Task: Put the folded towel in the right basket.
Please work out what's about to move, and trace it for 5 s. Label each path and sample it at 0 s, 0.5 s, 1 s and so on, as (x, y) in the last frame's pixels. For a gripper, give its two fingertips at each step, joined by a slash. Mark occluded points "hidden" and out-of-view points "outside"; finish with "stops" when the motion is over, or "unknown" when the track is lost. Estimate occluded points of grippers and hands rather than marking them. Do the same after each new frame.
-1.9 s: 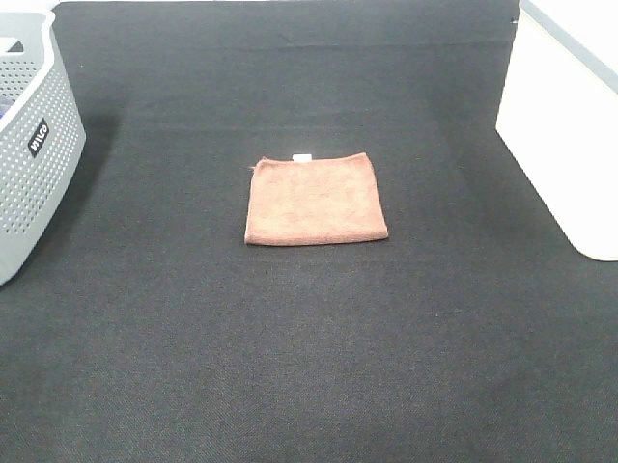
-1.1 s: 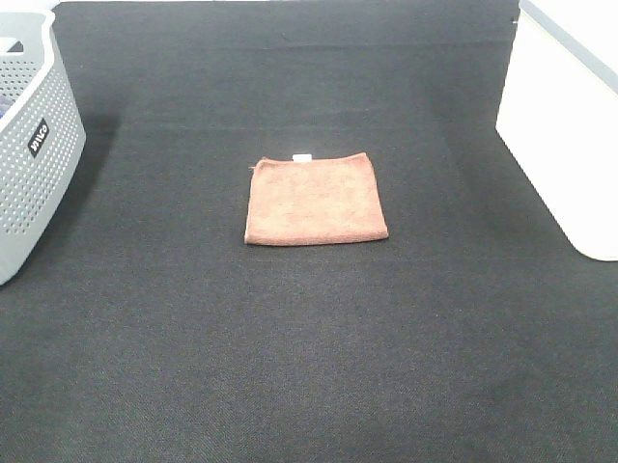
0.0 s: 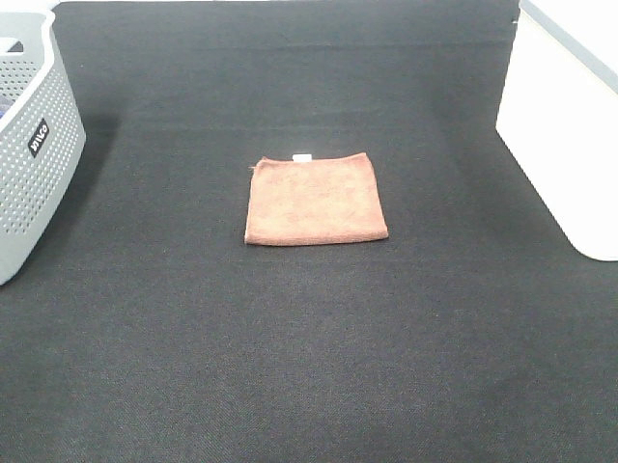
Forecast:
black robot gripper: outside outside outside outside outside outside (428, 40)/(485, 57) (377, 109)/(429, 124) (345, 169)/(392, 182) (343, 193)/(388, 204) (354, 204)/(369, 205)

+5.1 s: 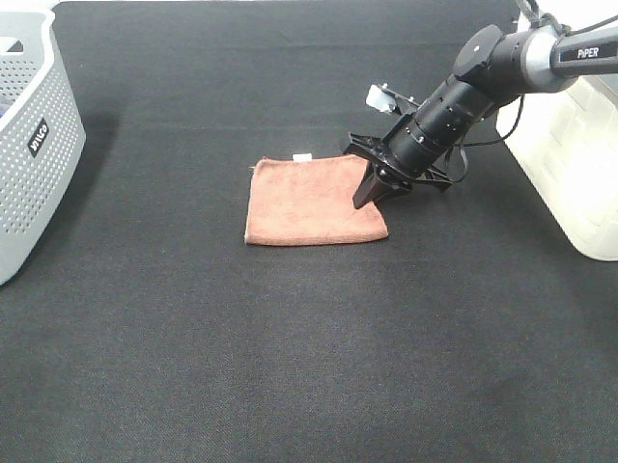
folded orange towel: (316, 201) (356, 155) (397, 110) (489, 36) (599, 15) (607, 41) hidden hidden hidden hidden hidden
black robot gripper: (357, 206)/(362, 205) (379, 134)/(383, 135) (400, 62)/(405, 65) outside outside outside outside outside outside outside outside

